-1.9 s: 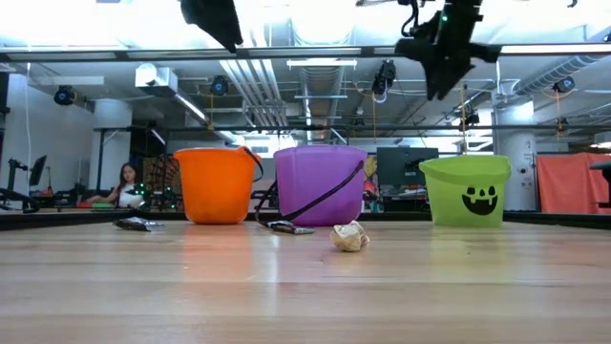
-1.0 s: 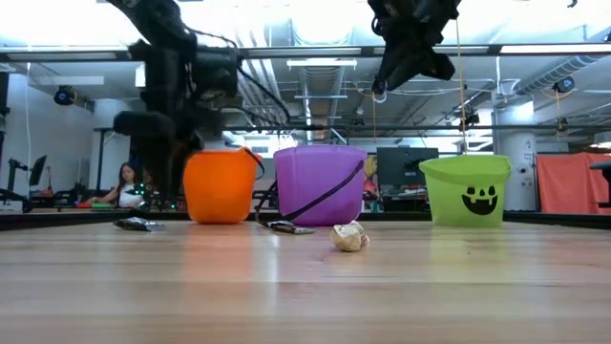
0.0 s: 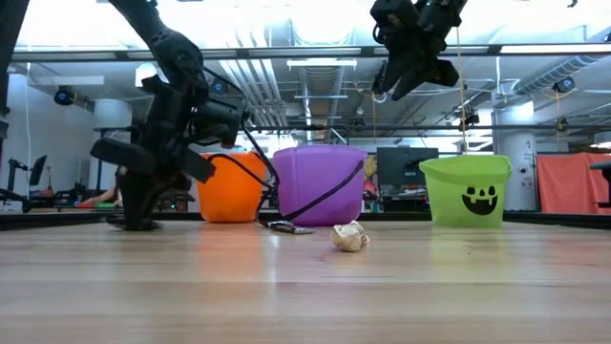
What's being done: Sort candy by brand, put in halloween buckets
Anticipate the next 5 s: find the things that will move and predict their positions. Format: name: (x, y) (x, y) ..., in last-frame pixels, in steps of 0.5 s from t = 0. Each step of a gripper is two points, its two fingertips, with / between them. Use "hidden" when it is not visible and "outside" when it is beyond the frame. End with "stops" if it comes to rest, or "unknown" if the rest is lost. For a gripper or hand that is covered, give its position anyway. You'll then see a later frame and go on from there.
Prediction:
brown wrapped chocolate bar: (134, 224) (191, 103) hidden hidden hidden hidden hidden hidden hidden hidden hidden
robot's left gripper: (128, 235)/(127, 235) (181, 113)/(180, 113) outside outside outside (308, 0)/outside outside (306, 2)/(306, 1) outside outside (304, 9)/(306, 3)
robot's right gripper: (386, 93)/(393, 100) (368, 77)/(373, 86) outside outside outside outside outside outside outside/(311, 11) outside/(308, 3) (312, 6)/(312, 6)

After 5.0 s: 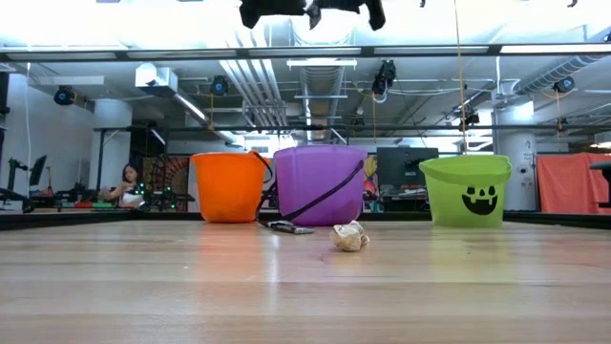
robot's left gripper: (304, 9)/(306, 3) (292, 32)/(295, 24) (281, 46)/(282, 41) (283, 154)/(276, 153) (286, 207)/(276, 211) (295, 213)/(285, 218) (288, 231)/(285, 232) (291, 198)/(291, 198) (289, 165)/(288, 165) (286, 231)/(273, 232) (277, 246)/(274, 247)
robot's right gripper: (312, 6)/(312, 6) (445, 114)/(446, 113) (444, 131)/(452, 128) (414, 125)/(429, 123) (411, 126)/(426, 125) (411, 126)/(426, 126) (411, 126)/(425, 126) (411, 126)/(425, 126) (397, 117)/(410, 118) stops

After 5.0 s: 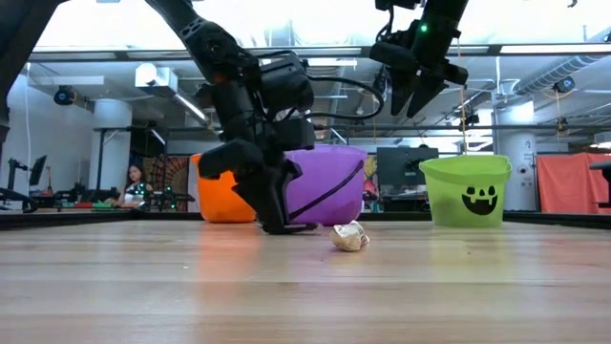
Hershey's chocolate bar: (289, 227) (291, 217) (299, 173) (312, 113) (320, 81) (328, 90) (400, 135) hidden hidden hidden hidden
robot's left gripper: (277, 246)/(274, 247) (282, 223)/(281, 222) (287, 176)/(287, 176) (306, 102)/(306, 102) (319, 72)/(319, 72) (325, 81)/(323, 77) (282, 124)/(278, 102) (281, 123)/(277, 100) (254, 160)/(264, 139) (348, 191)/(368, 170) (356, 199)/(376, 191)
robot's right gripper: (395, 116)/(409, 117) (395, 116)/(409, 117) (397, 103)/(404, 110) (361, 75)/(360, 85) (349, 71)/(348, 79) (351, 81)/(351, 82) (428, 135)/(429, 135) (469, 120)/(475, 119) (453, 120)/(471, 118) (431, 120)/(447, 120) (439, 129)/(454, 127)

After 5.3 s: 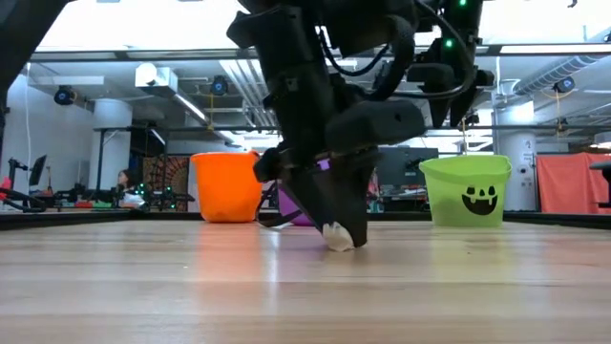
cream wrapped candy: (343, 236) (339, 231) (273, 94) (225, 108) hidden hidden hidden hidden hidden hidden hidden
robot's left gripper: (336, 248)/(356, 250) (350, 234)/(352, 234) (288, 101)/(288, 101) (241, 99)/(241, 99) (226, 138)/(229, 136) (234, 53)/(235, 47) outside (172, 29)/(173, 23) (170, 63)/(168, 58) (170, 83)/(168, 78) (172, 93)/(171, 89)
robot's right gripper: (439, 129)/(454, 127) (437, 129)/(452, 127) (434, 128)/(450, 127) (429, 127)/(448, 128) (425, 124)/(446, 127) (369, 98)/(384, 103) (343, 78)/(350, 87) (359, 30)/(358, 47) (432, 26)/(425, 45) (486, 28)/(470, 47) (498, 94)/(476, 114)

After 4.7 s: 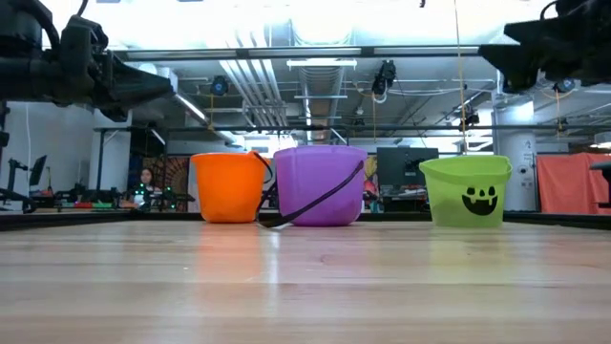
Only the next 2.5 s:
robot's left gripper: (171, 87)/(170, 83) (173, 96)/(172, 92) (174, 100)/(173, 97) stops
robot's right gripper: (497, 45)/(474, 62) (496, 102)/(477, 123) stops

